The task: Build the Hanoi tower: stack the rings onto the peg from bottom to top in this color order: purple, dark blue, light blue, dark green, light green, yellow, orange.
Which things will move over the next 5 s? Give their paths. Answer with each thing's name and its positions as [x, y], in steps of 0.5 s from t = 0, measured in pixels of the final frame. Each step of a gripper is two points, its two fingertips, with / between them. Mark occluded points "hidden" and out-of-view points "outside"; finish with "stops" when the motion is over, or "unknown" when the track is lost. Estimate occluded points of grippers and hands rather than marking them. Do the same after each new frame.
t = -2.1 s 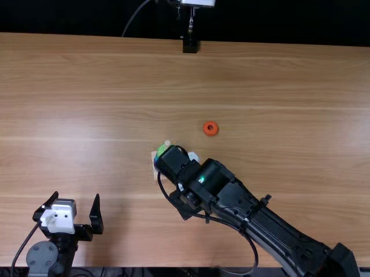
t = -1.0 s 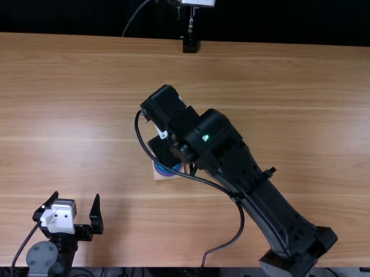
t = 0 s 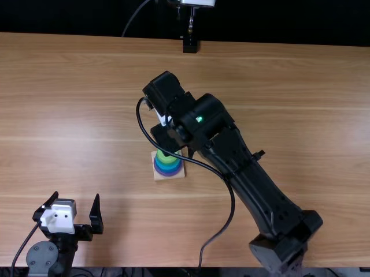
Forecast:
robot's right gripper: [158, 139]/[175, 127] [153, 135]/[171, 123] [154, 135]/[171, 124] [154, 136]/[172, 124] [148, 141]/[165, 129] [147, 142]/[165, 130] [148, 143]/[165, 131] [149, 142]/[166, 130] [150, 141]/[167, 129] [154, 138]/[172, 126] [155, 140]/[172, 128]

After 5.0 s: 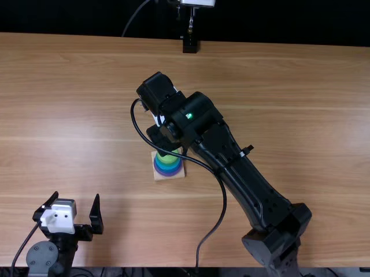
robot's right gripper: [155, 140]/[172, 128] [155, 140]/[172, 128] [155, 140]/[172, 128] [150, 144]/[167, 131] [150, 144]/[168, 132] [150, 147]/[167, 135] [147, 148]/[170, 133] [139, 121]/[170, 104] [190, 71]/[231, 61] [204, 88]/[243, 80] [194, 98]/[228, 91]

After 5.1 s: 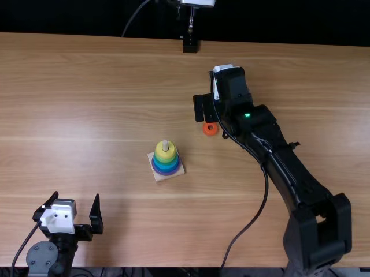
robot's right gripper: [194, 100]/[228, 93] [196, 122]/[228, 115] [195, 124]/[226, 117] [195, 125]/[226, 118] [198, 127]/[222, 121] [202, 126]/[216, 122] [195, 139]/[209, 134] [185, 132]/[201, 125] [168, 139]/[184, 131] [158, 141]/[173, 132] [154, 144]/[170, 134]

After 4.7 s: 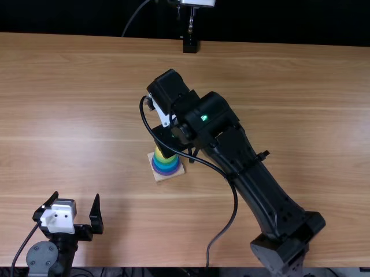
robot's right gripper: [155, 143]/[171, 133] [154, 144]/[169, 134] [154, 143]/[169, 134] [153, 145]/[168, 135] [153, 146]/[168, 136] [153, 146]/[168, 137] [146, 147]/[174, 134] [175, 94]/[210, 86] [263, 130]/[305, 124] [281, 179]/[324, 179] [274, 188]/[314, 187]

